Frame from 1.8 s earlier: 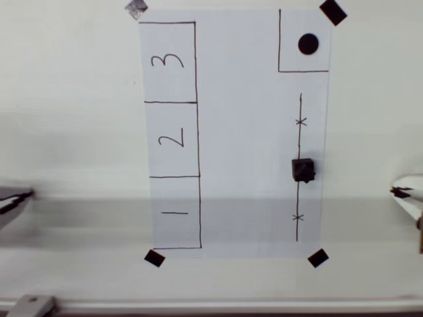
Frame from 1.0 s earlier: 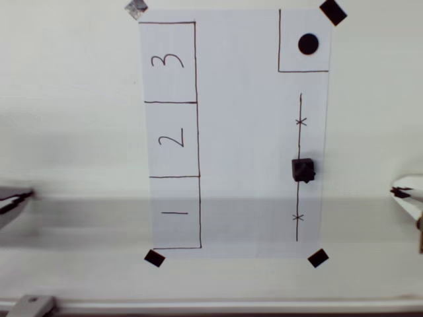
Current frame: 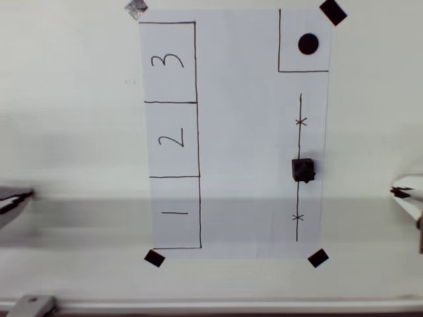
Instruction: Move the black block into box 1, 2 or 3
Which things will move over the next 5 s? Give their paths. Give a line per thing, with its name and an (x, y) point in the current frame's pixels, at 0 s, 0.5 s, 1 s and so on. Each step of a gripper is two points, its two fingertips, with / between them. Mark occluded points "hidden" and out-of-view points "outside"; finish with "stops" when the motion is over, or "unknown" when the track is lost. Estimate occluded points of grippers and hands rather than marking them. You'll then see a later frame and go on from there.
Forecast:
gripper: (396, 192)/(396, 192) (396, 192)/(396, 192) (396, 192)/(396, 192) (396, 192)/(396, 192) (396, 192)/(396, 192) (396, 192)/(396, 192) (398, 192)/(398, 192) (396, 210)/(398, 184) (357, 209)/(362, 176) (326, 201)/(332, 161) (312, 194)/(317, 157)

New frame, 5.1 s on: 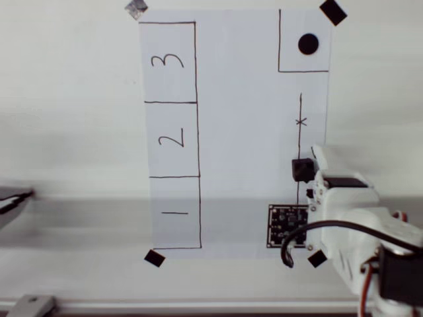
black block: (303, 170) (303, 173) (303, 175) (293, 179) (269, 185) (245, 191) (222, 195) (202, 195) (182, 196) (175, 200) (177, 206)
gripper: (311, 194)/(315, 156) (309, 190)/(312, 153) (298, 188)/(299, 169) (296, 194)/(297, 181) (272, 207)/(274, 194) (247, 207)/(249, 194) (215, 209)/(217, 196) (190, 212)/(192, 199) (177, 210)/(179, 197) (173, 213)/(175, 200) (178, 227)/(179, 214)

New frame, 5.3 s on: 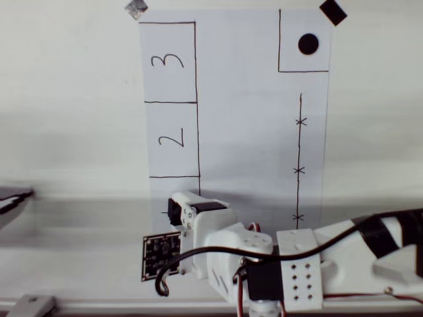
gripper: (179, 222)/(180, 207) (180, 226)/(182, 199) (179, 235)/(182, 207) (197, 266)/(197, 265) (270, 264)/(270, 264) (340, 241)/(340, 241) (363, 226)/(363, 226) (363, 213)/(363, 213) (370, 201)/(370, 201) (394, 193)/(394, 193) (396, 193)/(396, 193)

